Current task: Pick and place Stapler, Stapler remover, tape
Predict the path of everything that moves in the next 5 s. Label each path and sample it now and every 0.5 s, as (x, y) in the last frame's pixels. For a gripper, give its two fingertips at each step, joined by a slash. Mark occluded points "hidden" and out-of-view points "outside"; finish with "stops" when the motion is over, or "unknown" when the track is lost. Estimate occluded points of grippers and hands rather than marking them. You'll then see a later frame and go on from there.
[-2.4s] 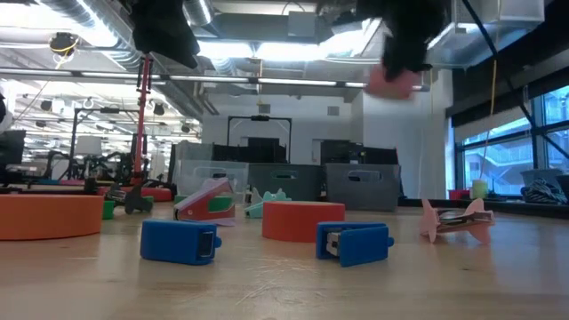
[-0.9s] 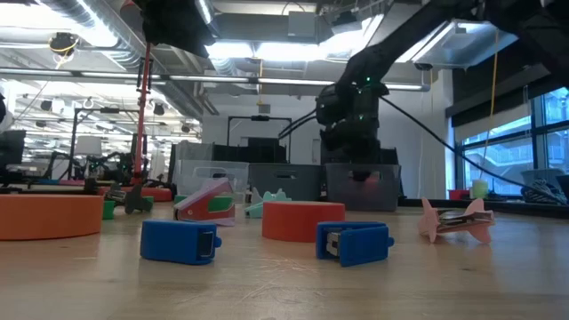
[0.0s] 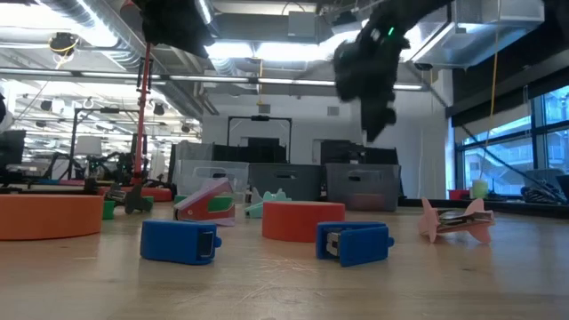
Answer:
small green stapler: (144, 203) (144, 203) (144, 203) (144, 203) (144, 203) (144, 203) (144, 203) (145, 203) (256, 88) hidden hidden
robot's left gripper: (207, 57)/(212, 47) (204, 59)/(208, 47) (200, 63)/(205, 51) (128, 110)/(148, 107) (122, 163)/(148, 166) (128, 189)/(154, 194) (128, 209)/(152, 215) (147, 206)/(153, 207) (261, 94)/(264, 91) (286, 115)/(289, 113) (284, 173)/(286, 173)
robot's right gripper: (365, 132)/(369, 143) (418, 71)/(420, 94) (369, 31)/(366, 67) (371, 51)/(371, 83) (371, 51)/(372, 83) (389, 63)/(389, 95) (396, 69)/(394, 100) (394, 69)/(393, 100) (390, 72)/(390, 101) (391, 73)/(391, 102) (394, 76)/(395, 105)

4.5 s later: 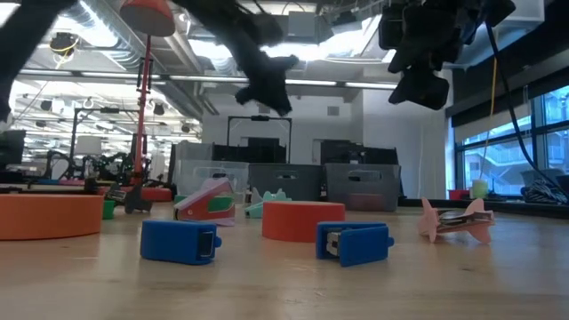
robot's left gripper: (286, 115)/(289, 113) (284, 173)/(286, 173) (283, 196)/(285, 196) (276, 183)/(288, 183) (274, 98)/(289, 92) (186, 78)/(200, 78) (101, 154)/(128, 152) (114, 165)/(132, 163) (117, 168)/(132, 165) (106, 187)/(117, 186) (117, 189)/(128, 190)
robot's right gripper: (391, 73)/(391, 102) (394, 76)/(395, 105) (394, 76)/(395, 105) (395, 77)/(396, 106) (407, 85)/(409, 113) (412, 85)/(412, 113) (407, 82)/(405, 109) stops

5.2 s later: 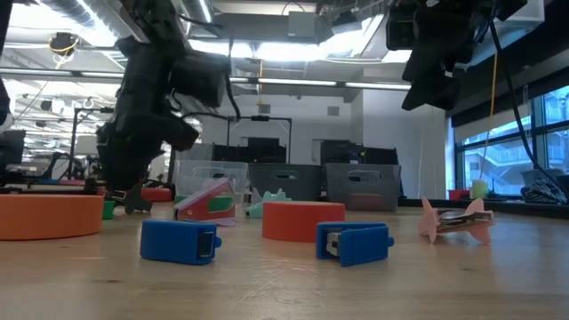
dark grey staple remover: (130, 199) (128, 197) (160, 160) (209, 119) (208, 145) (207, 172) (207, 190) hidden hidden hidden hidden
robot's left gripper: (111, 198)/(120, 201) (103, 210)/(104, 211) (150, 169)/(151, 169) (215, 122)/(217, 122) (214, 169)/(216, 169) (208, 191)/(210, 191) (193, 182)/(205, 184) (223, 118)/(235, 110) (200, 91)/(197, 67) (115, 156)/(106, 132) (118, 157)/(109, 134)
robot's right gripper: (405, 81)/(405, 108) (406, 81)/(405, 108) (406, 81)/(405, 109) (404, 83)/(403, 109) (404, 83)/(404, 110) (404, 83)/(404, 110) (404, 83)/(404, 110) (405, 84)/(405, 110) (394, 68)/(395, 99) (364, 64)/(361, 105) (336, 176)/(337, 193)

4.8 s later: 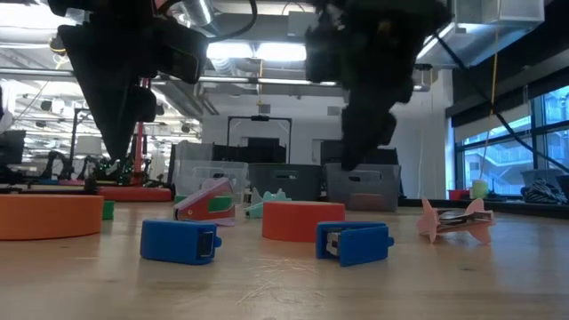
red tape roll: (303, 221) (304, 221) (305, 221) (326, 182) (353, 133) (356, 141) (348, 179) (347, 190) stops
robot's left gripper: (117, 156)/(107, 133) (123, 156)/(115, 134) (129, 158)/(123, 138) (127, 158)/(124, 138) (141, 159)/(143, 142) (160, 161)/(165, 146) (163, 162)/(171, 146) (164, 162)/(171, 147) (160, 162)/(167, 147) (136, 126)/(148, 108) (95, 157)/(96, 153)
robot's right gripper: (349, 146)/(347, 168) (323, 183)/(326, 202) (316, 210)/(326, 224) (356, 210)/(356, 211) (387, 108)/(387, 109) (361, 138)/(362, 139) (343, 177)/(344, 177) (346, 188)/(347, 188) (340, 160)/(351, 164) (371, 93)/(382, 104) (394, 100)/(405, 112)

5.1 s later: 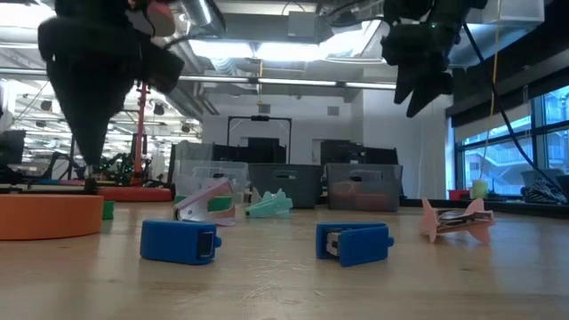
small green stapler: (103, 210) (103, 210) (107, 203) (151, 159) (265, 96) hidden hidden hidden hidden hidden hidden
robot's left gripper: (93, 165)/(92, 163) (103, 199)/(102, 204) (88, 217)/(83, 224) (151, 154)/(151, 152) (272, 102)/(274, 101) (281, 162)/(283, 161) (270, 196)/(273, 196) (273, 168)/(287, 165) (268, 95)/(281, 79) (249, 138)/(280, 124) (252, 143)/(273, 130)
robot's right gripper: (396, 104)/(408, 117) (386, 93)/(396, 108) (386, 93)/(397, 108) (386, 93)/(397, 108) (385, 95)/(397, 108) (390, 98)/(401, 110) (391, 99)/(401, 110) (391, 98)/(402, 110) (391, 98)/(402, 110) (377, 92)/(389, 105) (377, 91)/(389, 105)

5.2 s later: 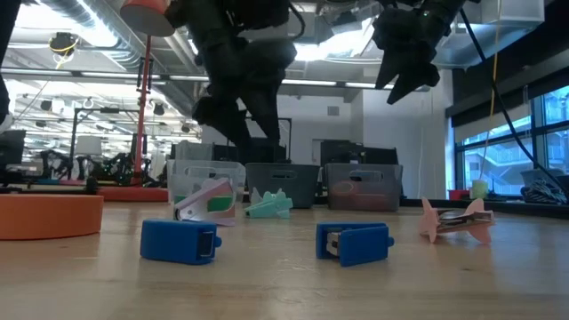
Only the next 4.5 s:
mint green staple remover: (269, 205) (273, 206) (276, 206) (278, 197) (275, 153) (245, 129) (212, 154) (201, 178) (201, 189) (201, 191)
robot's left gripper: (252, 155)/(274, 141) (251, 183)/(273, 173) (258, 206)/(274, 202) (276, 200)/(276, 200) (275, 143)/(275, 143) (243, 117)/(244, 117) (196, 157)/(196, 157) (200, 187)/(201, 187) (195, 156)/(206, 156) (168, 102)/(176, 93)
robot's right gripper: (377, 90)/(388, 104) (377, 89)/(388, 103) (378, 89)/(389, 103) (380, 90)/(390, 104) (383, 92)/(393, 105) (384, 93)/(394, 106) (384, 93)/(394, 106) (384, 93)/(395, 106) (385, 94)/(395, 106) (389, 96)/(400, 107)

